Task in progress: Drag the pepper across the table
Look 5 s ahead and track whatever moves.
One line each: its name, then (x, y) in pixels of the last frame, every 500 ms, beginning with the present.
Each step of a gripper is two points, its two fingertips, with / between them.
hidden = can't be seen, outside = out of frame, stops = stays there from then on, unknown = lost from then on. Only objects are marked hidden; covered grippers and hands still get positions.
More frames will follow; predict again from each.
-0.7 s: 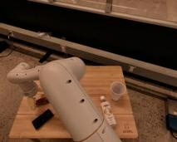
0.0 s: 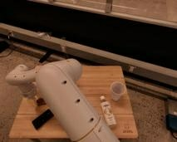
dark red pepper: (43, 101) (43, 101) (40, 100) (36, 98) (32, 98) (28, 99) (24, 99) hidden hidden hidden hidden
robot's right gripper: (35, 109)/(38, 99) (36, 106)/(37, 102) (33, 105)/(35, 101) (28, 104)/(29, 100) (24, 105)/(25, 101) (20, 105)/(21, 102) (17, 106)/(17, 102) (13, 106)/(13, 102) (9, 106)/(9, 103) (3, 107)/(3, 103) outside

